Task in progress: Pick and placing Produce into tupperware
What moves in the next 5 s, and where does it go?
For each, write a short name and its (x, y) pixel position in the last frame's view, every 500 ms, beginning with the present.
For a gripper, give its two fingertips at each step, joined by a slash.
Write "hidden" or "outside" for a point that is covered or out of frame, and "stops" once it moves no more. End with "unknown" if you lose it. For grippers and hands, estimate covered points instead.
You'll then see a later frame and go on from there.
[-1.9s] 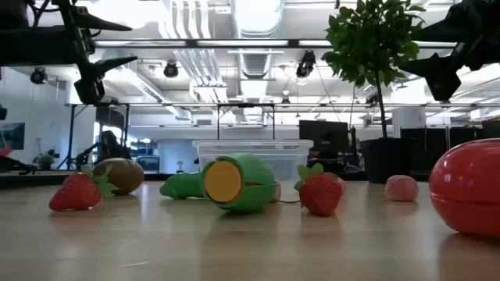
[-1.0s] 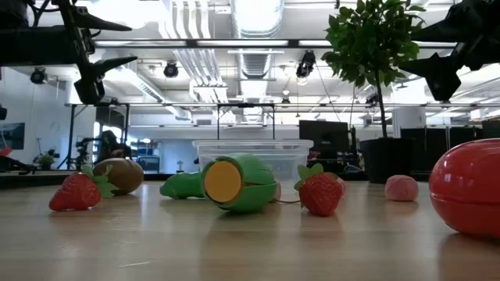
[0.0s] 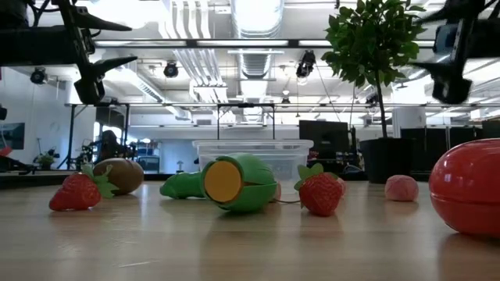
pink toy peach: (402, 188) (402, 188) (402, 188) (402, 188) (402, 188) (402, 188) (402, 188) (402, 188) (402, 188) (402, 188) (388, 159)
robot's right gripper: (402, 23)/(397, 57) outside outside (393, 11)/(393, 31) (443, 87)/(418, 84) (463, 80)/(421, 87) (448, 125)/(417, 131) (434, 176)/(407, 171) (404, 190)/(387, 183) (402, 194)/(390, 188) (398, 187)/(392, 185)

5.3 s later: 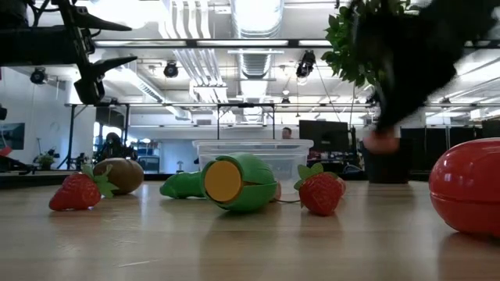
pink toy peach: (380, 142) (294, 114) (281, 126) (283, 145) (285, 167) (287, 180) stops
robot's right gripper: (368, 127)/(365, 132) (273, 105)/(276, 108) (278, 132)/(280, 133) (280, 119)/(284, 123) (317, 74)/(313, 80) (363, 119)/(362, 119) (381, 167)/(364, 160) (341, 177)/(334, 169) (333, 187)/(326, 179) (330, 199)/(328, 194) (323, 195)/(323, 193)

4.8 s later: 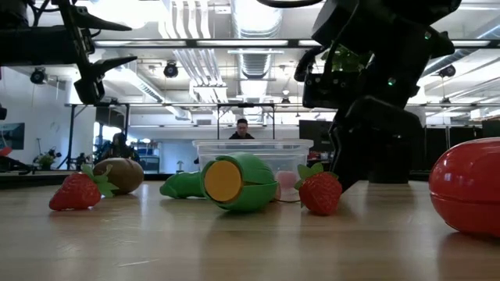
pink toy peach: hidden hidden (278, 116) (273, 156) (270, 180) stops
robot's right gripper: (329, 198)/(327, 195) (310, 184)/(311, 183) (274, 113)/(276, 114) (284, 139)/(289, 141) (317, 117)/(308, 120) (323, 141)/(315, 143) (348, 171)/(331, 167) (350, 186)/(329, 178) (327, 190)/(312, 181) (315, 188)/(308, 183) (325, 198)/(320, 195)

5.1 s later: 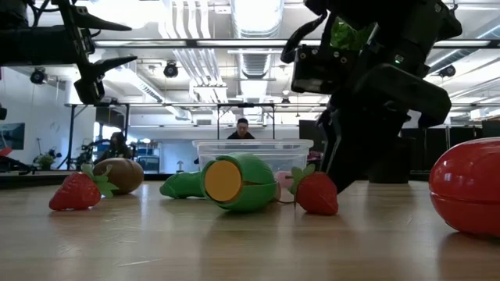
dark red cherry with stem: (311, 194) (311, 183) (295, 138) (272, 96) hidden hidden hidden hidden hidden hidden hidden
large red toy tomato: (486, 187) (486, 187) (486, 187) (486, 187) (486, 187) (486, 187) (476, 187) (464, 187) (452, 187) (459, 189) (431, 187)
robot's right gripper: (323, 197)/(318, 194) (316, 193)/(313, 191) (301, 120)/(301, 121) (267, 125)/(271, 126) (272, 128)/(281, 131) (367, 75)/(347, 81) (488, 109)/(425, 124) outside/(452, 146) outside/(426, 152) outside/(418, 219) (449, 223)/(394, 202)

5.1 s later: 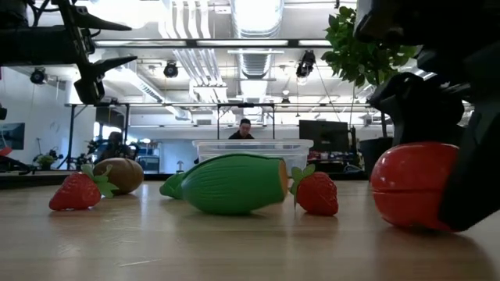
large red toy tomato: (423, 187) (357, 167) (291, 147) (277, 152) (276, 164) (275, 169) stops
robot's right gripper: (437, 218)/(389, 200) (275, 64)/(288, 76) (266, 137)/(277, 137) (252, 121)/(267, 122) (225, 55)/(243, 68) (260, 34)/(276, 57) (287, 100)/(296, 116) (328, 153)/(327, 149) (300, 180)/(315, 170) (306, 194)/(317, 185) (317, 212)/(325, 201)

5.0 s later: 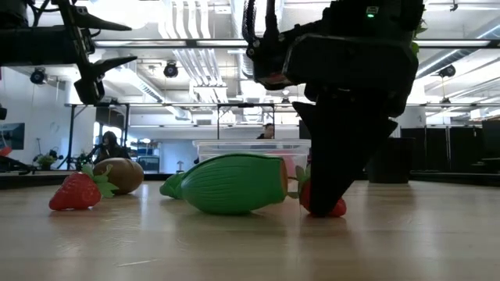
red toy strawberry: (320, 195) (313, 170) (295, 122) (286, 121) (287, 160) (287, 175) stops
robot's right gripper: (317, 212)/(325, 201) (318, 203)/(324, 197) (281, 102)/(294, 105) (278, 135)/(290, 137) (272, 139)/(293, 140) (285, 142)/(294, 142) (275, 198)/(283, 188) (259, 197)/(270, 187) (257, 194)/(266, 187) (232, 135)/(241, 136) (236, 128)/(247, 129)

